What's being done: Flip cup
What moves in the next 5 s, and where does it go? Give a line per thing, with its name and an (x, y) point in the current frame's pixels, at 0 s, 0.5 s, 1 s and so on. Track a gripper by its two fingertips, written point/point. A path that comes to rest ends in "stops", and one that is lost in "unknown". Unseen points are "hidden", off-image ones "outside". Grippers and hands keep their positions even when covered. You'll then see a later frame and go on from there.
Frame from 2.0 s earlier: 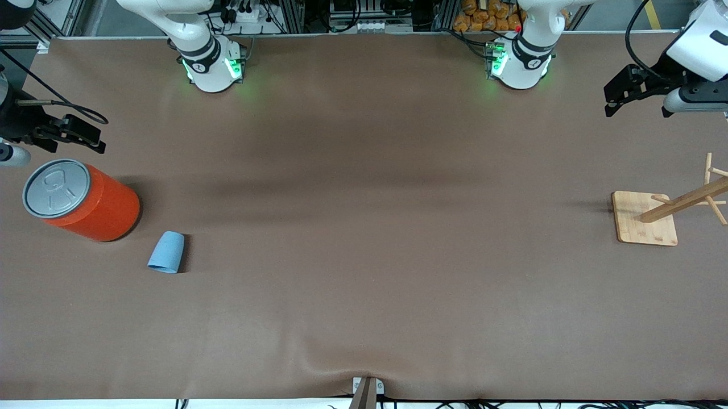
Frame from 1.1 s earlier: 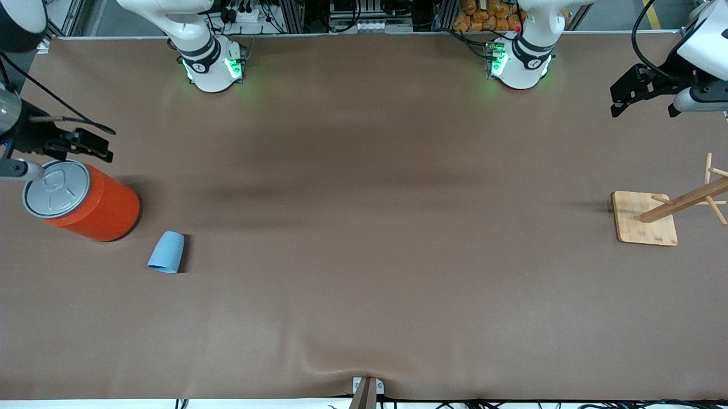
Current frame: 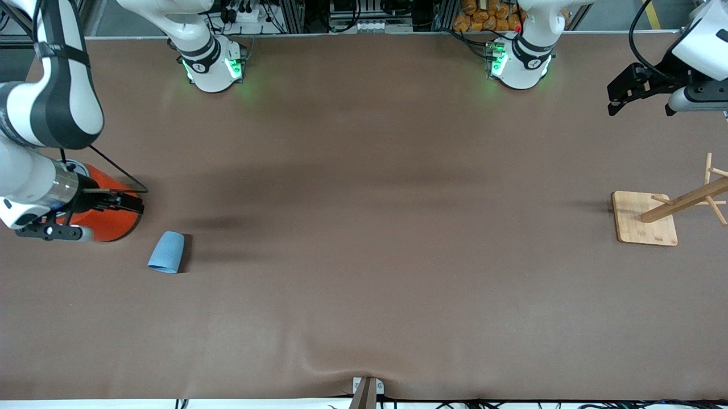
light blue cup: (167, 252) (167, 252) (167, 252) (167, 252) (167, 252) (168, 252) (171, 252) (172, 252) (167, 251) (166, 251) (197, 250)
robot's left gripper: (611, 113)/(663, 112) (610, 113)/(662, 113) (610, 113)/(662, 113) (615, 110)/(668, 110) (611, 111)/(664, 111) (605, 111)/(658, 112) (606, 111)/(658, 112) (603, 112)/(655, 113) (580, 118)/(623, 122) (541, 142)/(574, 148) (509, 158)/(538, 165)
robot's right gripper: (105, 208)/(141, 210) (130, 226)/(162, 229) (136, 234)/(167, 236) (136, 236)/(167, 239) (138, 243)/(168, 244) (148, 255)/(178, 256) (155, 260)/(184, 260) (155, 261)/(185, 256) (155, 261)/(180, 254) (147, 260)/(174, 248) (184, 263)/(209, 246)

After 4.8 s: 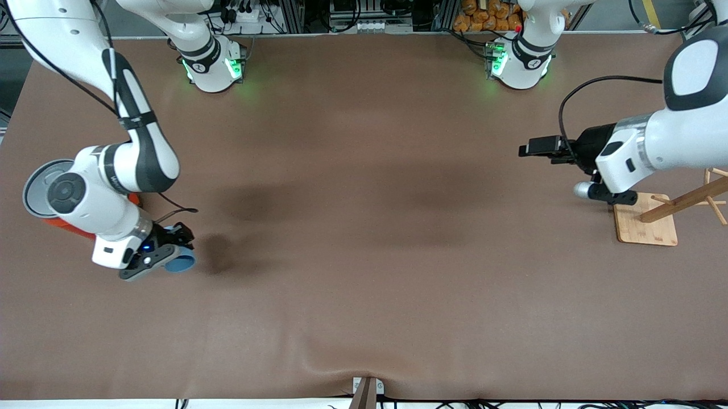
light blue cup: (175, 252) (225, 247) (281, 238) (346, 209) (369, 200) stops
robot's left gripper: (520, 152)/(550, 158) (498, 162)/(525, 168) (490, 170)/(514, 175) (492, 173)/(515, 177) (493, 174)/(516, 178) (491, 174)/(514, 178) (482, 172)/(506, 175) (469, 166)/(493, 170) (464, 156)/(489, 162) (464, 148)/(489, 153) (460, 144)/(484, 149)
robot's right gripper: (163, 262)/(189, 247) (202, 264)/(225, 245) (269, 251)/(286, 228) (356, 218)/(358, 195) (378, 208)/(376, 187) (379, 210)/(379, 184) (306, 234)/(321, 205) (199, 264)/(229, 238) (126, 253)/(164, 233) (88, 229)/(130, 215) (64, 195)/(106, 188)

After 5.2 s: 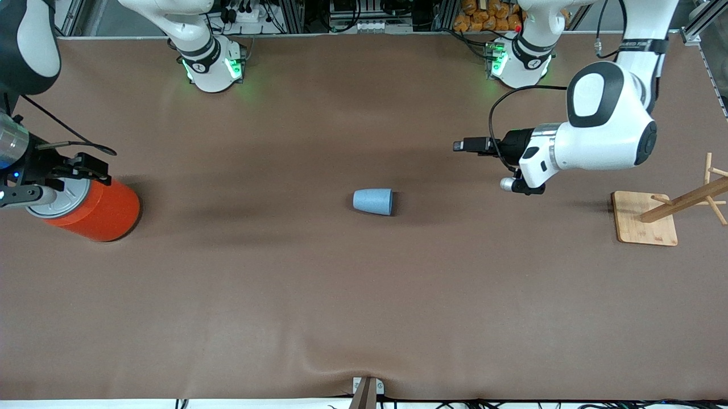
robot's left gripper: (454, 147)/(477, 151) (418, 157)/(437, 160) (391, 172)/(401, 176) (391, 198)/(398, 201) (382, 207)/(389, 210) (382, 206)/(388, 208) (384, 206)/(390, 208) (390, 202)/(397, 204) (393, 191)/(400, 192) (384, 189)/(390, 189) (378, 190)/(384, 189)
robot's right gripper: (65, 186)/(108, 181) (69, 166)/(112, 163) (64, 152)/(108, 151) (68, 147)/(113, 145) (63, 149)/(109, 147) (64, 154)/(110, 153) (57, 156)/(103, 155) (58, 156)/(104, 155) (65, 156)/(109, 154) (60, 156)/(104, 155) (49, 155)/(94, 155)

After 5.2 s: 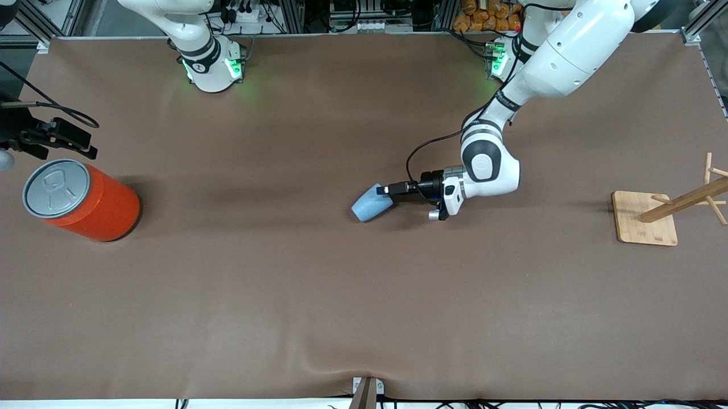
light blue cup: (372, 203) (367, 203) (375, 205) (419, 210) (472, 219) (510, 230) (529, 236) stops
robot's left gripper: (376, 191)/(382, 191) (371, 195)/(372, 195) (371, 200)/(372, 199) (407, 203)/(409, 202) (489, 219)/(491, 219) (518, 225)/(520, 225) (512, 231)/(525, 228) (528, 226)/(563, 218) (553, 208)/(594, 201) (613, 169)/(664, 167) (621, 149)/(675, 147)

